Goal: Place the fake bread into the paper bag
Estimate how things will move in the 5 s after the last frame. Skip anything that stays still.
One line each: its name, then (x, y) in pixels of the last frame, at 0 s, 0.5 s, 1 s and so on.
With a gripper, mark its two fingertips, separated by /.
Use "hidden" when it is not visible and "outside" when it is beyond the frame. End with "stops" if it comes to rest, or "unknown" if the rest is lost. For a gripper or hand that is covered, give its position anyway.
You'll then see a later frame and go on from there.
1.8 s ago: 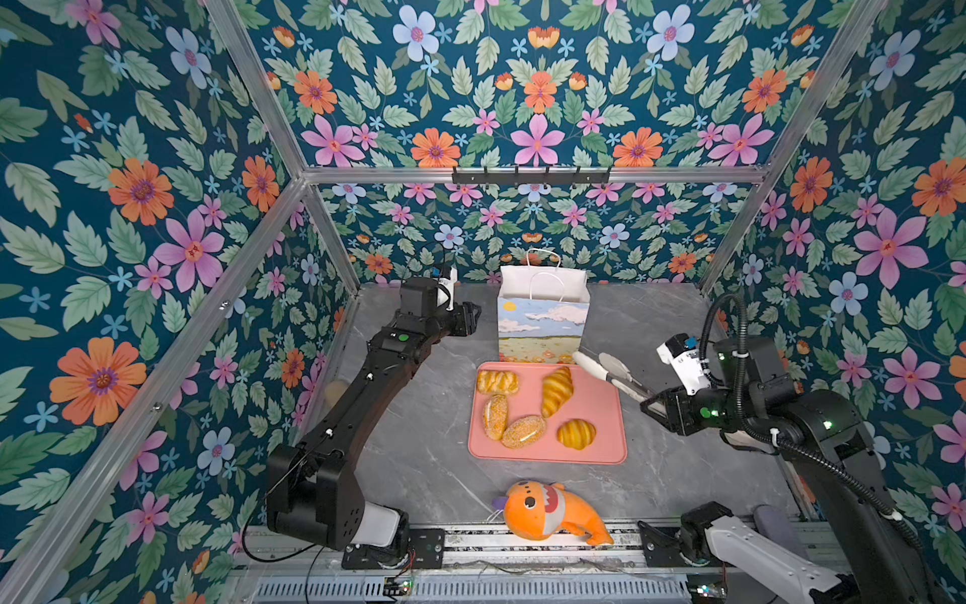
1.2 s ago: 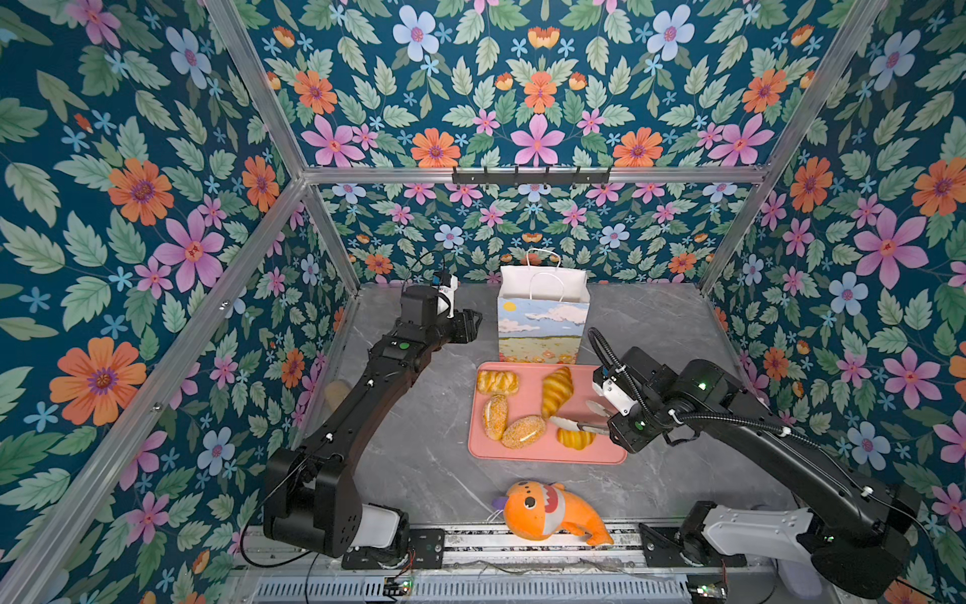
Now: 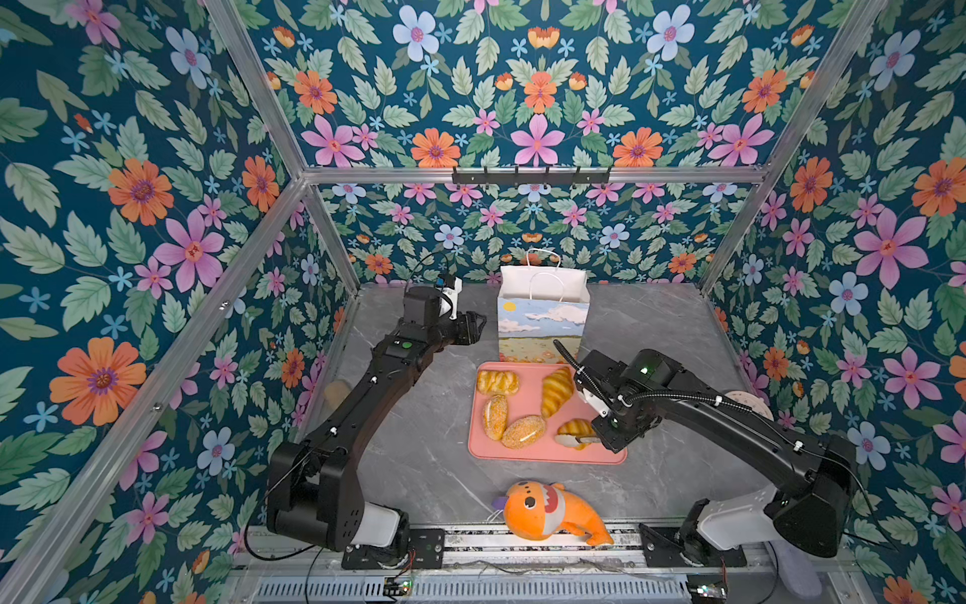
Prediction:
small round striped bread: (577, 433) (579, 429) (609, 379) (625, 315) (606, 262) (580, 262) (569, 271) (559, 278) (551, 284) (549, 287) hidden
robot's left gripper: (466, 319)/(485, 319) (466, 321)/(485, 321) (469, 316)/(487, 316) (472, 305)/(490, 304) stops
robot's right gripper: (606, 446)/(621, 434) (607, 447)/(619, 438) (628, 416)/(641, 410) (671, 350)/(686, 347) (648, 288)/(660, 286) (628, 293)/(638, 291) (616, 298)/(626, 296) (604, 301)/(615, 299) (594, 307)/(604, 304) (586, 307)/(597, 304) (584, 308)/(597, 304)

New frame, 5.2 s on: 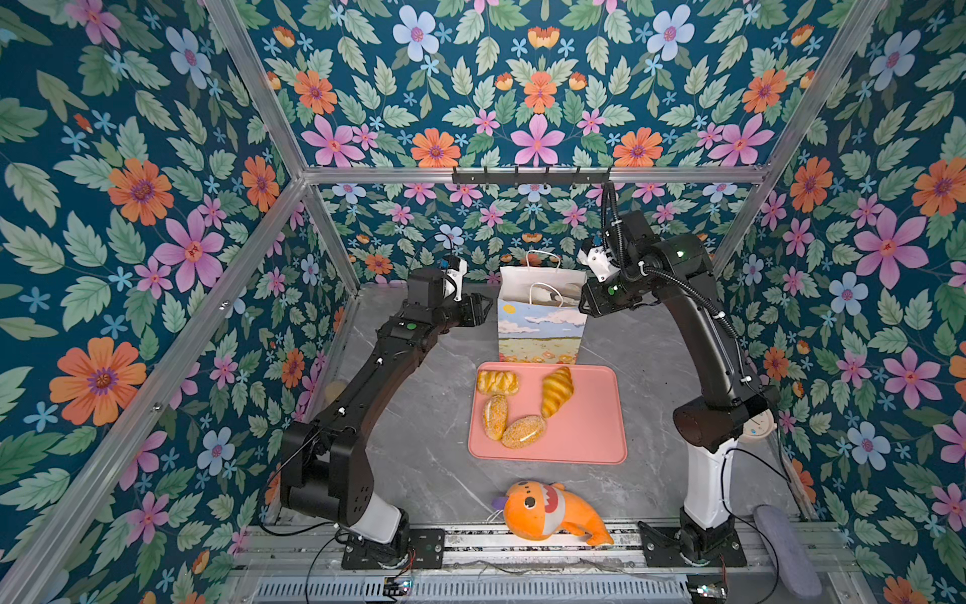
robot's left gripper: (474, 302)/(491, 301) (472, 301)/(490, 301) (467, 300)/(486, 300) (462, 306)/(481, 306) (459, 323)/(478, 322) (456, 336)/(475, 334) stops
robot's right gripper: (582, 309)/(597, 304) (588, 303)/(606, 297) (618, 302)/(636, 295) (651, 355)/(666, 349) (640, 417)/(649, 416) (611, 438)/(625, 434) (585, 424)/(601, 420) (575, 415)/(592, 412) (570, 413)/(586, 410) (563, 414)/(579, 410) (565, 417)/(579, 413)

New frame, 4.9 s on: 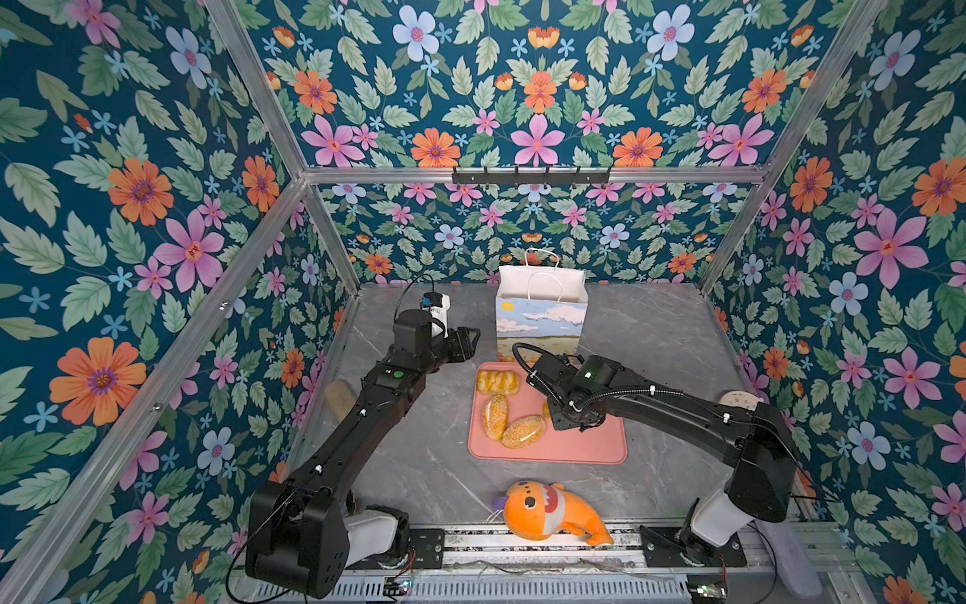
striped croissant: (557, 393) (565, 396) (587, 398) (611, 387) (616, 347) (620, 296) (599, 278) (595, 268) (585, 263) (572, 268) (567, 271)
robot's left gripper: (461, 334)/(479, 332) (461, 334)/(479, 332) (461, 334)/(479, 332) (461, 332)/(479, 330) (462, 329)/(481, 327) (461, 320)/(479, 318) (460, 308)/(479, 307) (463, 294)/(483, 293) (463, 283)/(483, 281) stops
robot's right gripper: (564, 417)/(579, 413) (570, 417)/(582, 414) (603, 424)/(616, 421) (633, 419)/(647, 415) (650, 389)/(665, 382) (660, 346)/(676, 338) (650, 323)/(664, 314) (654, 306)/(667, 296) (645, 299)/(655, 289) (638, 299)/(646, 288) (635, 300)/(641, 288)

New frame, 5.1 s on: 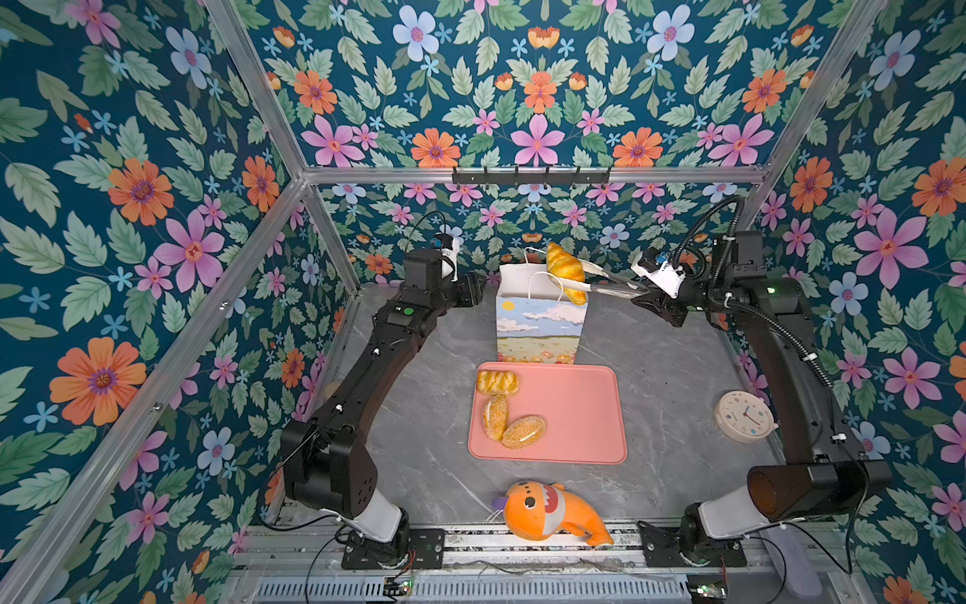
striped croissant: (566, 272) (558, 266) (549, 263) (548, 271) (545, 275) (540, 285) hidden hidden hidden hidden hidden
robot's left gripper: (464, 280)/(484, 279) (465, 280)/(485, 279) (465, 284)/(485, 282) (467, 286)/(486, 285) (468, 287)/(488, 285) (469, 289)/(488, 286) (469, 289)/(489, 287) (468, 288)/(487, 286) (467, 291)/(487, 289) (468, 303)/(487, 302) (468, 323)/(486, 321)
robot's right gripper: (634, 299)/(640, 288) (630, 292)/(636, 280) (623, 290)/(627, 278) (619, 295)/(623, 283) (615, 297)/(619, 284) (608, 304)/(612, 290) (609, 304)/(613, 288) (620, 291)/(627, 274) (638, 299)/(649, 283) (617, 350)/(625, 335) (601, 407)/(609, 397)

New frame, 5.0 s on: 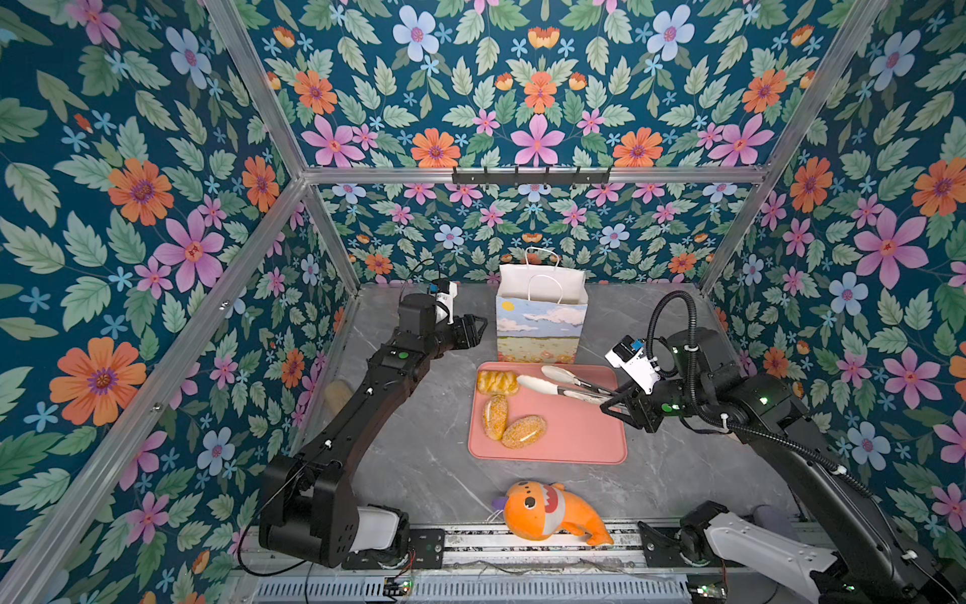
oval sesame bread: (524, 430) (524, 430) (524, 430) (524, 430) (524, 430) (524, 430) (522, 430) (521, 429) (521, 429) (521, 427) (541, 412)
robot's left gripper: (468, 323)/(486, 321) (493, 323)/(509, 327) (498, 331)/(515, 337) (496, 333)/(513, 341) (491, 337)/(508, 345) (490, 335)/(507, 344) stops
robot's right gripper: (601, 407)/(609, 397) (598, 409)/(606, 401) (586, 428)/(593, 418) (597, 444)/(600, 427) (596, 439)/(596, 420) (589, 433)/(588, 415) (584, 430)/(582, 413) (580, 427)/(578, 409) (578, 428)/(576, 410) (576, 428)/(575, 414) (592, 430)/(592, 416)

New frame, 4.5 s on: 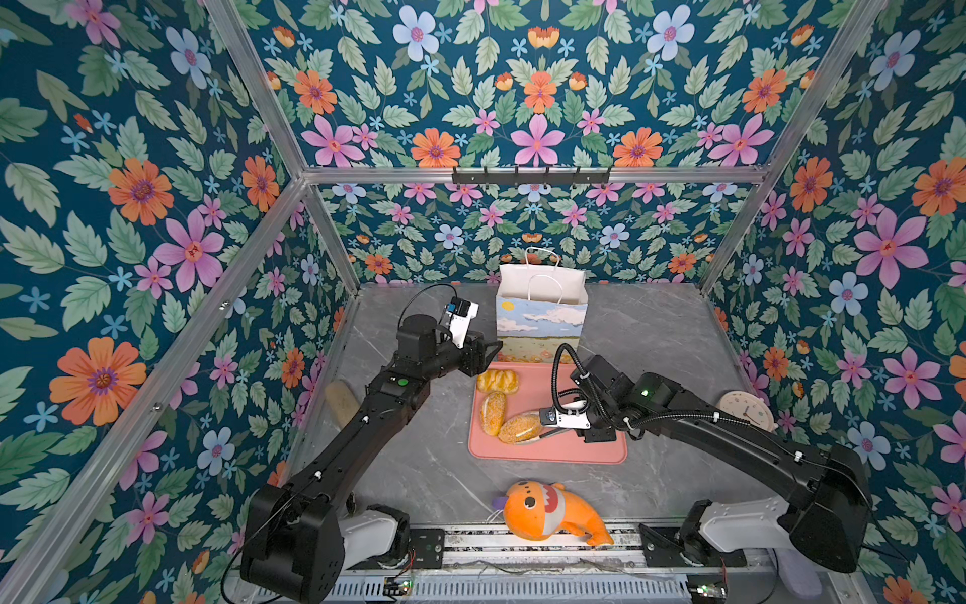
oval sesame bread: (521, 427) (541, 412) (563, 394) (595, 364) (627, 334) (623, 301) (595, 266) (570, 272) (560, 271) (553, 273) (547, 279)
robot's left gripper: (484, 335)/(501, 343) (483, 334)/(500, 342) (481, 327)/(498, 334) (483, 322)/(500, 329) (482, 308)/(500, 313) (480, 303)/(499, 307) (472, 291)/(492, 292) stops
robot's right gripper: (576, 428)/(575, 414) (592, 430)/(592, 416) (626, 415)/(630, 402) (664, 394)/(673, 383) (684, 368)/(694, 358) (676, 336)/(687, 327) (654, 304)/(664, 295) (632, 305)/(640, 296) (626, 299)/(633, 289) (618, 296)/(624, 287) (609, 299)/(614, 290)

